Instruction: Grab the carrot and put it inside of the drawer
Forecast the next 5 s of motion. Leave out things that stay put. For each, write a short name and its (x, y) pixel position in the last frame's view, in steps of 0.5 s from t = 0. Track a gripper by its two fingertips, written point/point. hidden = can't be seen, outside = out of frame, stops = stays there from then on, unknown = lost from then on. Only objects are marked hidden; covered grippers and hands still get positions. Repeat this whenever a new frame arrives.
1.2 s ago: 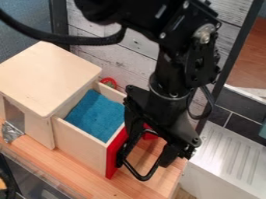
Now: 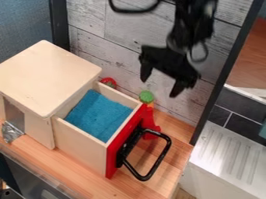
orange toy carrot with green top: (146, 102) (146, 102) (146, 102) (145, 102) (144, 102) (125, 92) (123, 81) (129, 72) (127, 68) (110, 97) (99, 124)
red toy strawberry: (108, 85) (108, 85) (108, 85) (108, 85) (108, 85) (104, 84) (101, 83) (99, 82) (98, 82) hidden hidden
black robot gripper: (143, 81)/(172, 96) (149, 88)/(175, 103) (152, 92)/(176, 108) (146, 95)/(169, 110) (138, 95)/(160, 110) (109, 83)/(131, 97) (106, 75)/(127, 86) (113, 69)/(132, 77) (110, 68)/(129, 74) (89, 93)/(108, 103) (79, 103)/(102, 118)

